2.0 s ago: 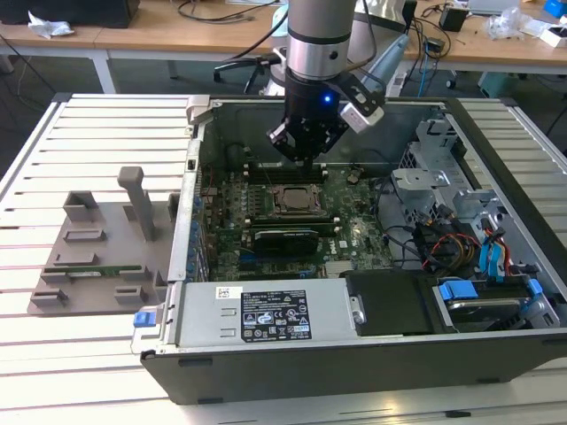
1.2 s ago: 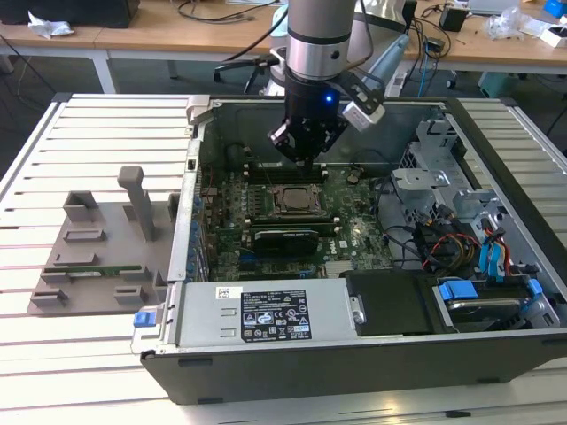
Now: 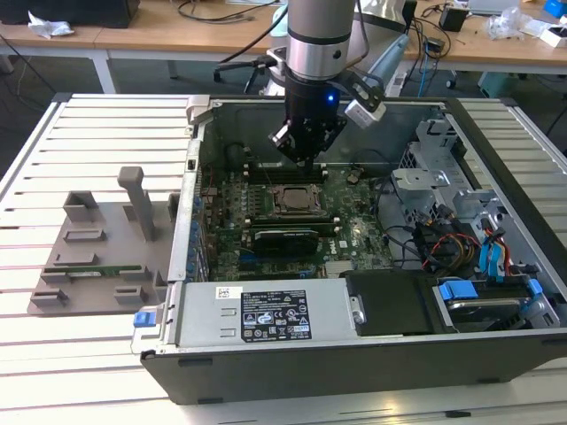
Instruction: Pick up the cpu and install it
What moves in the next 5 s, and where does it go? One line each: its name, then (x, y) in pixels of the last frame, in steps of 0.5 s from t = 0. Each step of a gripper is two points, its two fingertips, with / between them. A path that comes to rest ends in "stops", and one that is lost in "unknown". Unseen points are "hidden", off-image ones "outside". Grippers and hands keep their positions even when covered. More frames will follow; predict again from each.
gripper: (305, 175)/(304, 175) (305, 175)/(304, 175) (304, 176)/(304, 176) (304, 176)/(304, 176) (304, 176)/(303, 176) (296, 176)/(295, 176) (287, 176)/(287, 176) (282, 176)/(282, 176) (276, 176)/(276, 176) (272, 176)/(271, 176) (264, 176)/(264, 176)

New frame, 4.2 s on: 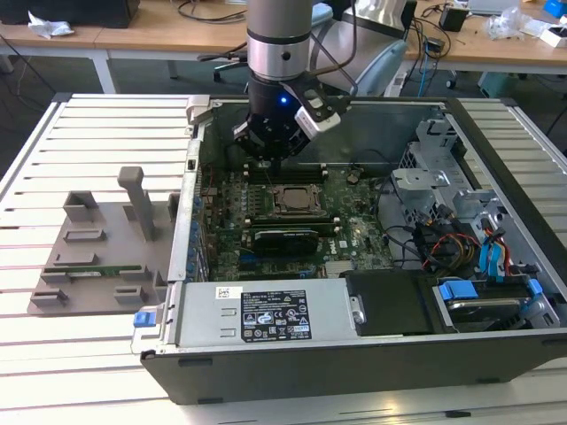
gripper: (275, 176)/(274, 176) (268, 176)/(268, 176) (263, 176)/(263, 176) (259, 177)/(259, 177) (255, 177)/(255, 177) (250, 177)/(250, 177) (244, 177)/(243, 177) (241, 177)/(241, 177) (247, 178)/(247, 178) (247, 177)/(247, 177) (247, 167)/(247, 167)

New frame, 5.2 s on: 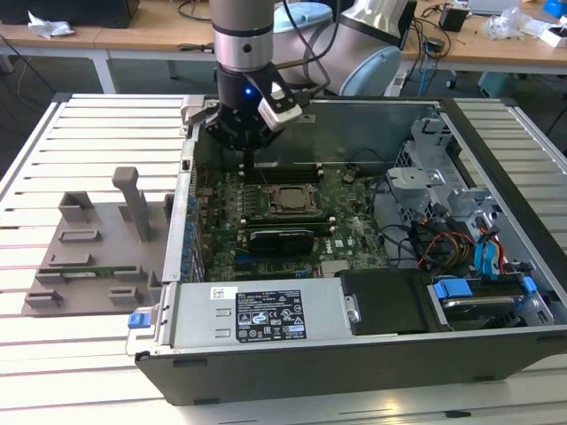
metal CPU socket lever: (262, 174) (263, 174) (263, 174) (264, 174) (265, 174) (265, 174) (266, 174) (267, 174) (269, 174) (270, 174) (278, 175)
gripper: (249, 166)/(249, 166) (253, 166)/(252, 166) (255, 166)/(254, 166) (255, 166)/(255, 166) (255, 166)/(255, 166) (257, 166)/(257, 166) (260, 166)/(259, 166) (263, 166)/(262, 166) (265, 167)/(265, 167) stops

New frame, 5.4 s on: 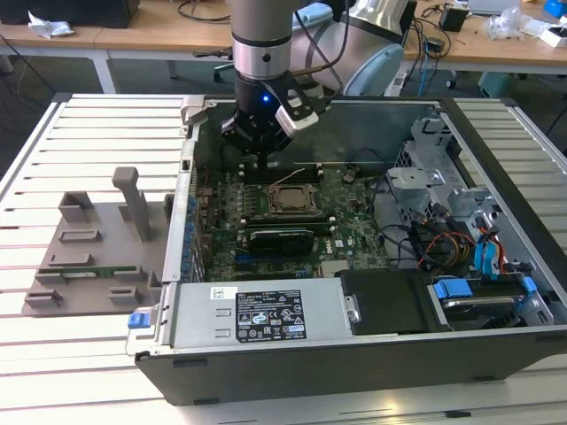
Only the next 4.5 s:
gripper: (262, 169)/(262, 169) (258, 168)/(258, 169) (257, 170)/(257, 170) (257, 172)/(257, 172) (257, 173)/(257, 173) (257, 174)/(257, 174) (261, 176)/(261, 176) (267, 175)/(266, 175) (271, 175)/(270, 175) (276, 176)/(276, 176)

